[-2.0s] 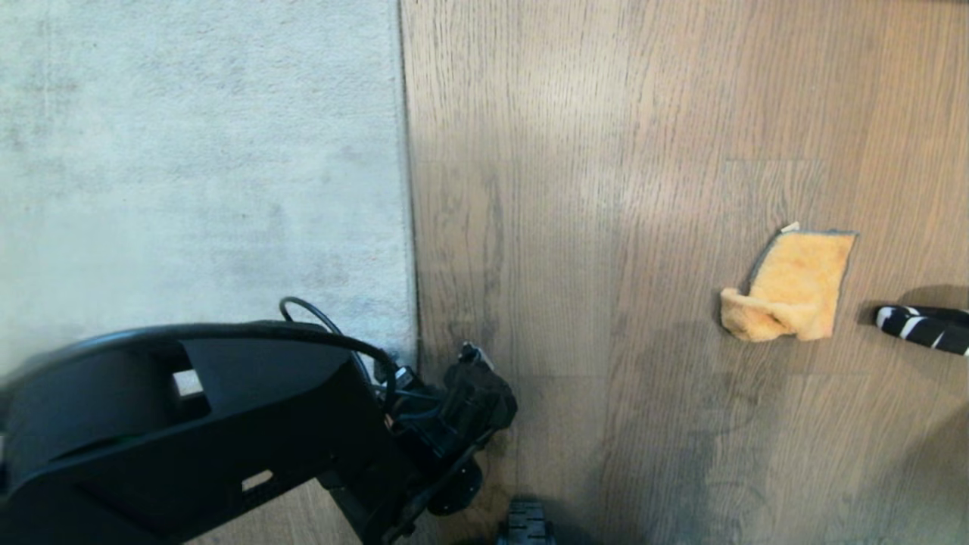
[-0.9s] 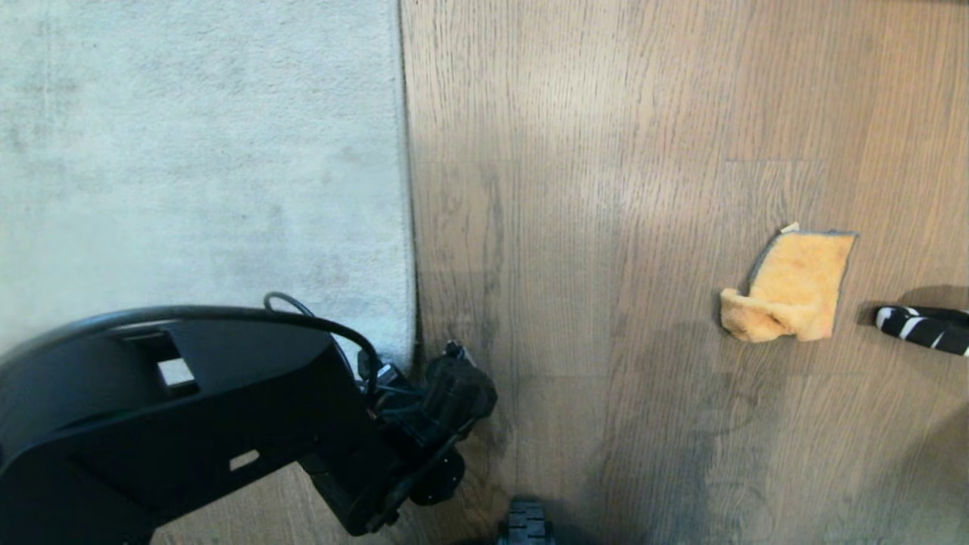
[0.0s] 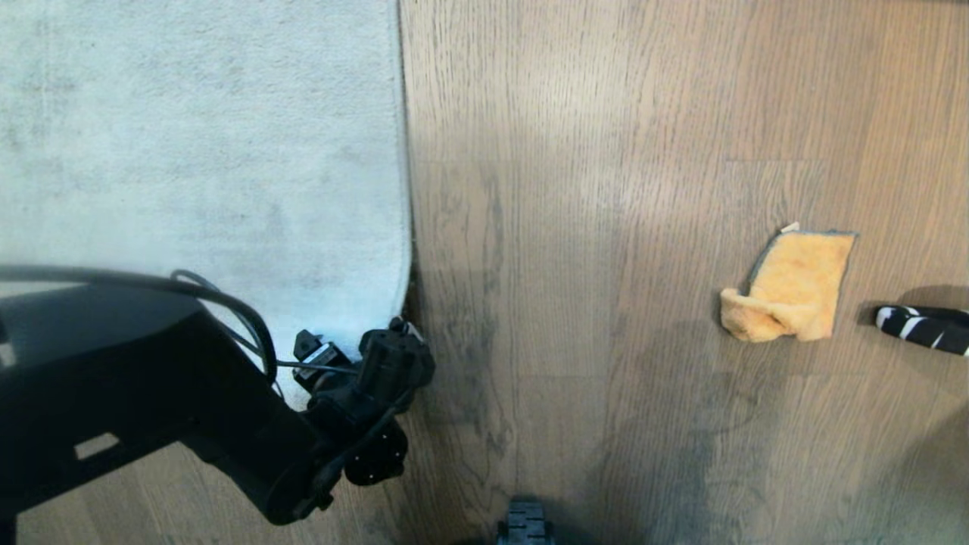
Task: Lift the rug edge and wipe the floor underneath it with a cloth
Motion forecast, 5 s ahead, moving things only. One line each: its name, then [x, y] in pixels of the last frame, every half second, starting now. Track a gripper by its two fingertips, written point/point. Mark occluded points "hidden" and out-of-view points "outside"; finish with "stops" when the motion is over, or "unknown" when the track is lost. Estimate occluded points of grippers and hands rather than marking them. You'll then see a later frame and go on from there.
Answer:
light grey rug: [200, 200] [197, 198] [194, 192] [193, 191] [191, 188] [187, 182] [179, 172] [155, 159] [140, 150] [132, 146] [124, 143]
robot's left gripper: [303, 337]/[348, 383] [259, 339]/[314, 384] [254, 363]/[285, 384] [259, 370]/[287, 385] [254, 362]/[286, 375] [255, 339]/[290, 349] [228, 335]/[268, 346] [125, 367]/[173, 376] [21, 373]/[78, 379] outside/[16, 359] outside

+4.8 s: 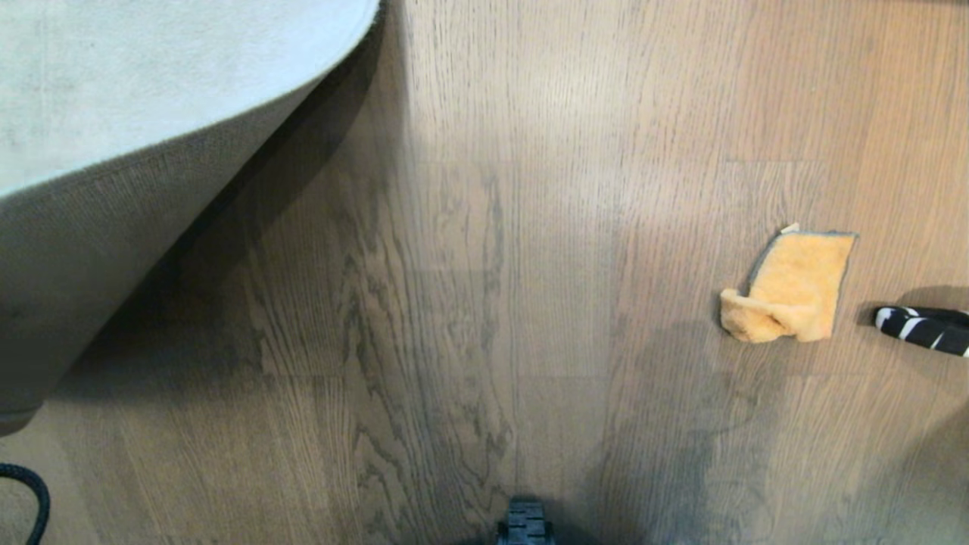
light grey rug: [126, 144] [122, 141] [119, 138] [118, 138] [118, 139] [113, 134] [103, 126] [98, 128] [96, 134] [95, 138] [95, 142]

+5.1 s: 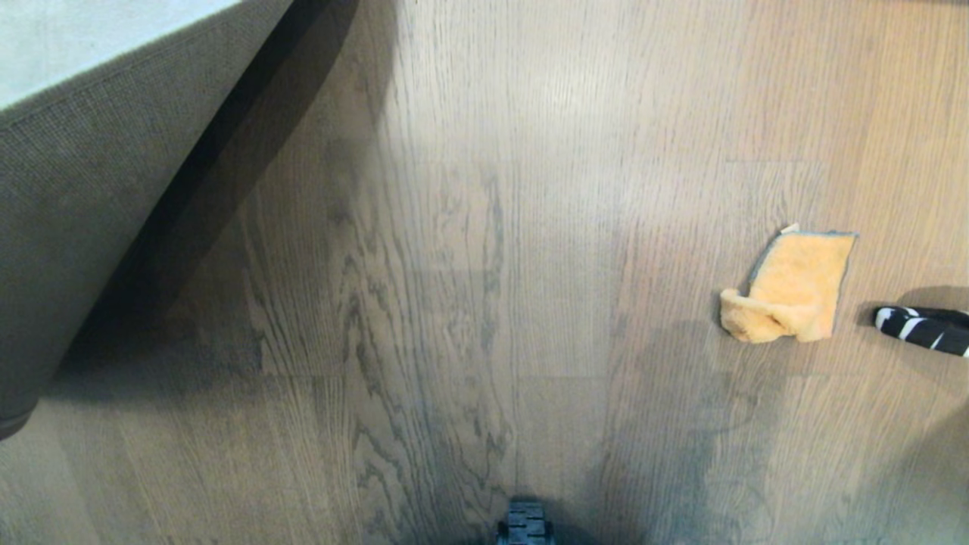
light grey rug: [95, 142] [97, 147] [104, 170] [121, 193] [133, 207] [135, 206] [138, 205] [141, 205] [144, 208] [145, 214] [145, 220]
orange cloth: [790, 288] [792, 288] [819, 286] [877, 287] [911, 287] stops
robot's left gripper: outside outside outside outside outside outside outside outside outside outside/[3, 403] [8, 420]/[31, 419]
robot's right gripper: outside outside outside outside outside outside outside outside outside [897, 448]/[930, 441] [852, 328]/[923, 330]

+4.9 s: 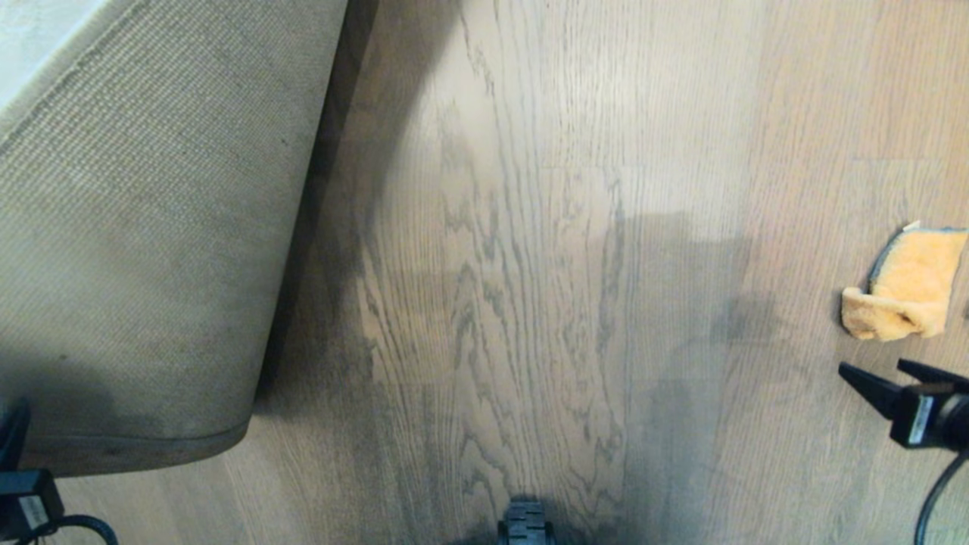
robot's left gripper: [4, 417]/[27, 416] [12, 423]/[35, 422] [12, 423]/[35, 422] [18, 423]/[40, 422] stops
robot's right gripper: [845, 362]/[908, 361] [875, 321]/[962, 324] [885, 322]/outside [886, 302]/outside [885, 288]/outside [881, 280]/outside [875, 283]/[966, 289] [881, 282]/[956, 287] [916, 283]/[919, 283] stops

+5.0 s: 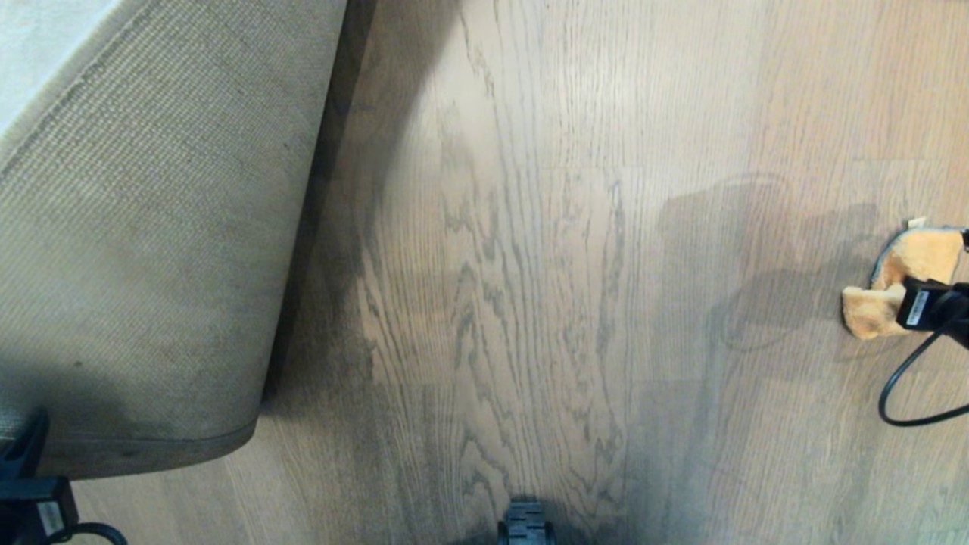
orange cloth: [905, 283] [874, 269] [804, 280] [711, 312] [614, 350] [528, 351] [485, 329] [459, 332] [443, 331] [451, 296] [492, 257]
robot's left gripper: [23, 426]/[46, 425] [25, 426]/[47, 425] [24, 426]/[46, 425] [25, 426]/[47, 425] [12, 434]/[35, 432] outside/[21, 437] outside/[18, 441] outside/[17, 446] stops
robot's right gripper: [917, 282]/[920, 282] [898, 269]/[900, 269] [831, 271]/[833, 271] [744, 297]/[746, 296] [625, 347]/[626, 345] [519, 350]/[520, 349] [477, 328]/[478, 327] [453, 330]/[455, 329] [435, 332]/[437, 331] [469, 283]/[471, 282] [523, 241]/[524, 240]

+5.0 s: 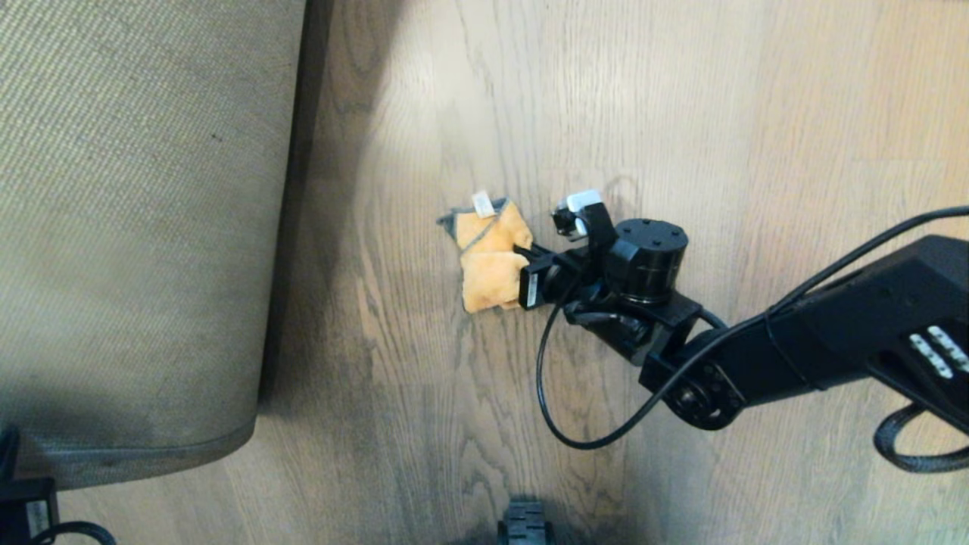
orange cloth: [492, 257] [467, 299] [441, 341] [424, 361] [424, 335] [447, 292] [512, 229] [534, 251] [489, 360] [447, 413] [441, 412]
robot's right gripper: [523, 241]/[524, 240] [555, 221]/[557, 221] [486, 304]/[488, 303] [401, 387]/[403, 386] [406, 349]/[408, 348] [459, 281]/[461, 281] [539, 216]/[540, 216] [574, 205]/[576, 205] [476, 381]/[478, 380] [429, 452]/[431, 451] [440, 427]/[442, 426]

